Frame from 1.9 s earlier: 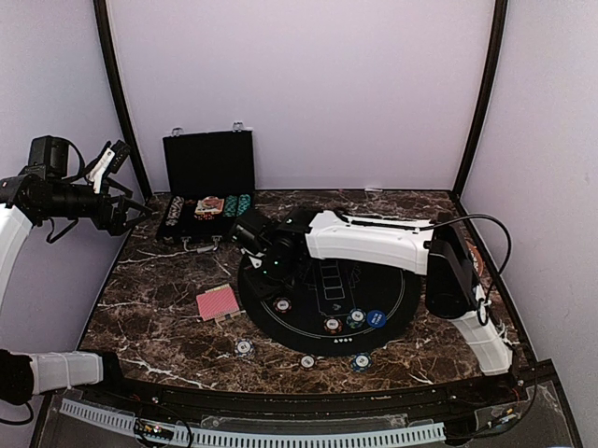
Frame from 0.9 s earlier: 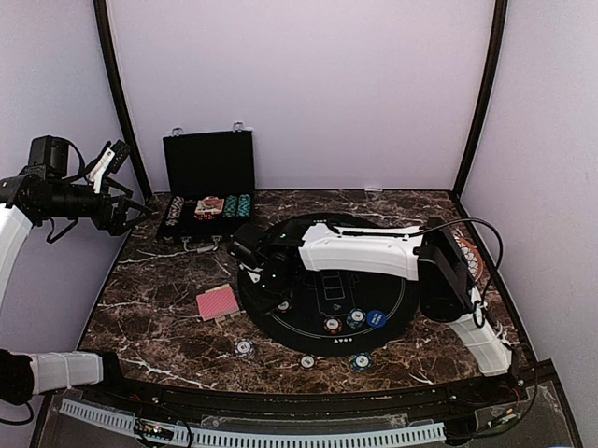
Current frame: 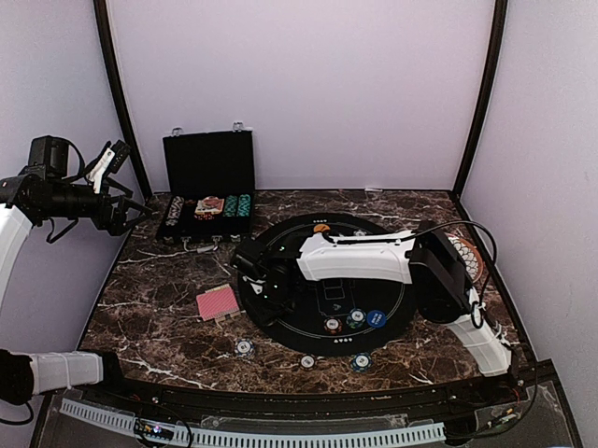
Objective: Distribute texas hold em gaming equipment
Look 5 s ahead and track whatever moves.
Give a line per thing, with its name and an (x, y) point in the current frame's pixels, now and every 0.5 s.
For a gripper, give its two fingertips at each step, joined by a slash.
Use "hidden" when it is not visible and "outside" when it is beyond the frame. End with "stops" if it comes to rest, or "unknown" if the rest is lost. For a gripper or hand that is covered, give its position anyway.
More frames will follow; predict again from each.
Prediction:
right gripper: (260, 323)/(276, 317) (258, 319)/(278, 314) (237, 340)/(260, 331) (227, 356)/(252, 346) (234, 360)/(254, 351) (237, 359)/(255, 351) (237, 357)/(255, 350) (239, 345)/(256, 339) (286, 330)/(303, 325) (337, 315)/(354, 312) (385, 301)/(402, 300)

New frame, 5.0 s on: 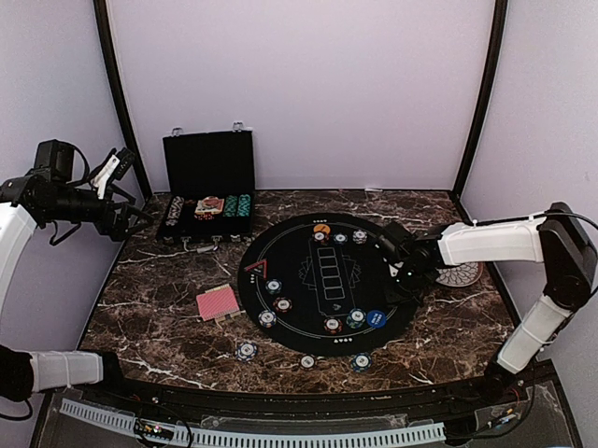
left gripper: (154, 219)/(152, 222) (154, 225)/(152, 228) (153, 231)/(151, 234) (151, 249)/(150, 252) (151, 268)/(149, 272) (162, 278)/(159, 284) (184, 297)/(187, 307) (198, 297)/(203, 316) (204, 294)/(209, 318) stops
right gripper: (385, 301)/(402, 300) (383, 301)/(402, 300) (382, 301)/(403, 301) (369, 286)/(395, 285) (349, 269)/(382, 268) (315, 268)/(352, 267) (295, 272)/(329, 273) (287, 275)/(320, 277) (286, 277)/(320, 278) (287, 279)/(321, 279) (289, 281)/(322, 281)

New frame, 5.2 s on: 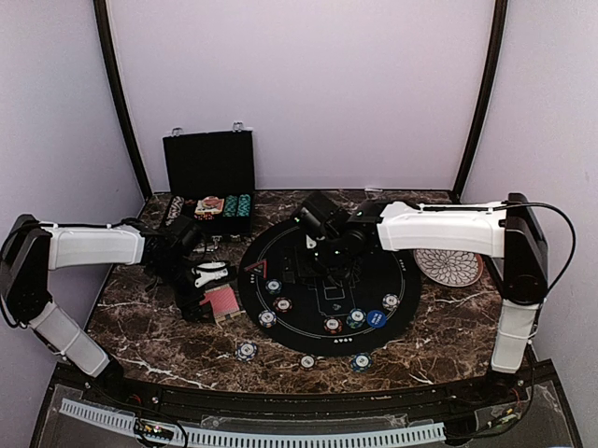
red-backed card deck: (219, 302) (219, 302) (219, 302) (219, 303) (219, 303) (220, 303) (221, 302) (221, 300) (220, 298) (221, 289) (228, 277)
red-backed playing card: (219, 301) (219, 301) (219, 301) (219, 302) (219, 302) (220, 302) (221, 301) (221, 299) (220, 297) (221, 288) (228, 276)
left gripper: (208, 292)/(214, 320) (209, 293)/(215, 323) (209, 293)/(215, 323) (209, 293)/(215, 324) (209, 293)/(215, 323) (210, 292)/(215, 321) (211, 291)/(215, 319) (211, 289)/(214, 317) (209, 287)/(213, 314) (211, 278)/(213, 306) (216, 266)/(220, 296)
right gripper: (290, 282)/(323, 282) (291, 279)/(324, 280) (292, 280)/(325, 281) (294, 280)/(327, 281) (295, 279)/(328, 280) (296, 280)/(329, 281) (297, 281)/(329, 282) (298, 282)/(331, 283) (298, 281)/(330, 282) (286, 277)/(314, 281) (252, 265)/(278, 279)

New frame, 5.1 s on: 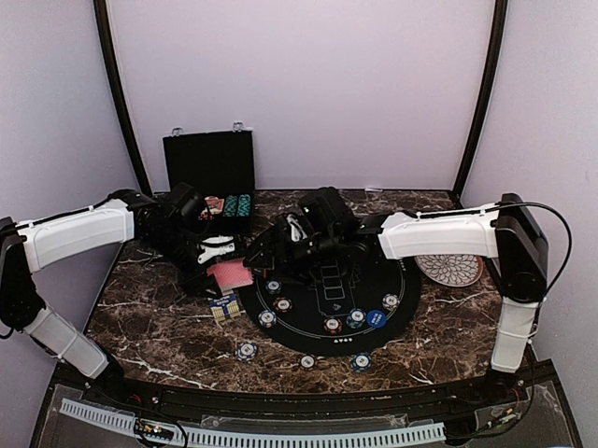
red-backed card deck: (230, 274) (233, 271) (234, 263) stops
red-backed playing card: (230, 273) (233, 270) (234, 262) stops
left gripper: (218, 263)/(221, 294) (220, 260)/(224, 291) (221, 252)/(226, 285) (222, 253)/(228, 288) (223, 252)/(229, 288) (227, 250)/(233, 288) (229, 252)/(236, 289) stops
right gripper: (245, 262)/(270, 278) (237, 265)/(260, 280) (232, 261)/(255, 279) (233, 259)/(253, 274) (234, 258)/(249, 269) (234, 262)/(245, 268) (234, 262)/(244, 268) (233, 260)/(244, 267) (233, 260)/(244, 266) (230, 264)/(246, 278) (230, 265)/(248, 279)

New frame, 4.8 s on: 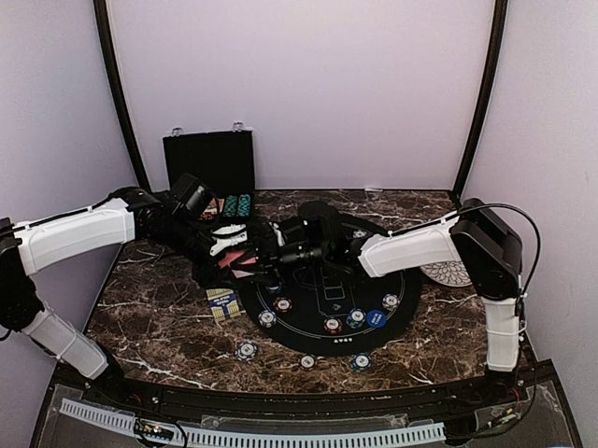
red-backed card deck: (237, 263) (235, 268) (233, 272) (232, 273) (232, 276) (232, 278) stops
red-backed playing card: (237, 262) (235, 267) (233, 271) (232, 272) (232, 275) (232, 276) (233, 277) stops
left gripper: (232, 250)/(238, 285) (229, 255)/(236, 288) (227, 259)/(233, 292) (226, 260)/(233, 294) (227, 262)/(234, 297) (228, 264)/(235, 300) (228, 264)/(235, 300) (228, 265)/(234, 300) (226, 266)/(232, 300) (223, 267)/(230, 299) (222, 269)/(228, 300)
right gripper: (230, 265)/(248, 278) (231, 265)/(248, 280) (231, 263)/(247, 271) (230, 265)/(247, 275) (231, 271)/(250, 280) (231, 271)/(250, 281) (231, 272)/(250, 280) (231, 272)/(250, 279) (235, 272)/(250, 277) (239, 271)/(250, 275) (244, 274)/(250, 277)

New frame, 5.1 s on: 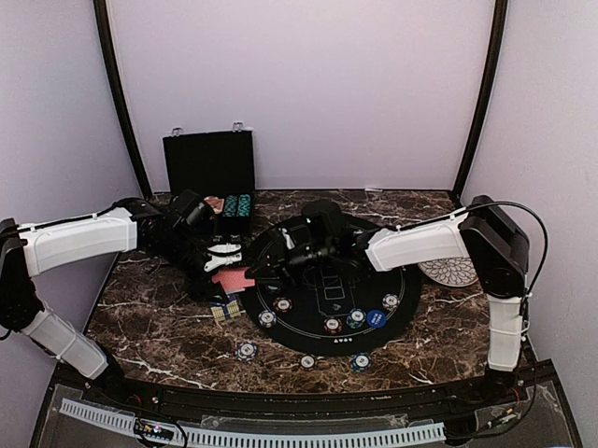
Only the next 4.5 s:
red-backed card deck: (229, 281) (228, 281) (225, 280) (220, 275) (218, 274) (218, 274) (220, 271) (222, 267) stops
red-backed playing card: (237, 278) (243, 275) (265, 261) (283, 249) (260, 256) (258, 269) (257, 274) stops
left gripper: (221, 270)/(228, 301) (221, 270)/(228, 301) (219, 268)/(226, 299) (214, 263)/(221, 295) (212, 261)/(219, 294) (212, 262)/(219, 295) (214, 259)/(221, 292) (216, 255)/(224, 289) stops
right gripper: (245, 274)/(250, 277) (251, 272)/(256, 275) (276, 259)/(280, 261) (293, 246)/(297, 248) (269, 251)/(273, 255) (270, 259)/(280, 271) (258, 257)/(273, 273) (241, 253)/(259, 272) (231, 257)/(247, 277) (225, 257)/(240, 277)

